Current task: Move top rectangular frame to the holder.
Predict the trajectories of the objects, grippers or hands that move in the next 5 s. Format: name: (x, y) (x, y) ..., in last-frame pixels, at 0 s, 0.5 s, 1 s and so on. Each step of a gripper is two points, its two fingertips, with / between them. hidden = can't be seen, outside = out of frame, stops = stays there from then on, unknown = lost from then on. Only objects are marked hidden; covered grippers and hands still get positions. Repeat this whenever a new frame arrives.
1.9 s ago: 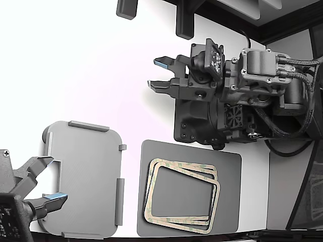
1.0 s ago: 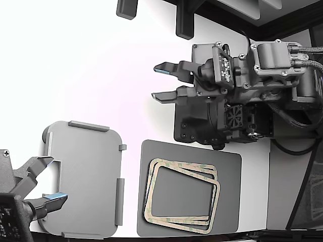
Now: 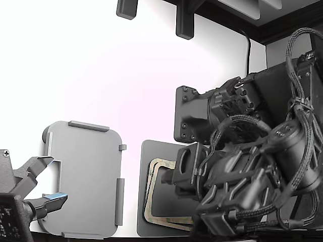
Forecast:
tan rectangular frame: (183, 198) (183, 198) (183, 198) (183, 198) (183, 198) (183, 198) (183, 198) (183, 199) (183, 199) (178, 206) (163, 210)
right gripper: (161, 180)/(174, 195) (158, 187)/(171, 197) (154, 193)/(167, 200) (150, 197)/(164, 202) (147, 194)/(161, 199) (146, 192)/(159, 196) (147, 191)/(158, 195) (149, 191)/(156, 194) (151, 192)/(154, 193) (151, 182)/(154, 185) (145, 167)/(147, 170)

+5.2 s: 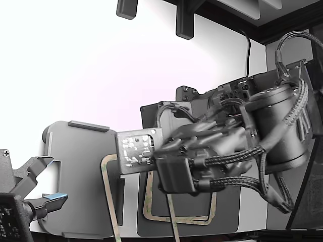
tan rectangular frame: (142, 206) (99, 196) (90, 184) (87, 182) (87, 181) (86, 181) (86, 181) stops
right gripper: (131, 152)/(132, 156) (99, 138)/(99, 142) (93, 130)/(93, 133) (90, 129)/(90, 132) (89, 129)/(89, 132) (88, 129)/(88, 132) (88, 129)/(88, 133) (88, 126)/(87, 140) (90, 89)/(84, 102) (139, 51)/(132, 73) (149, 66)/(143, 88)

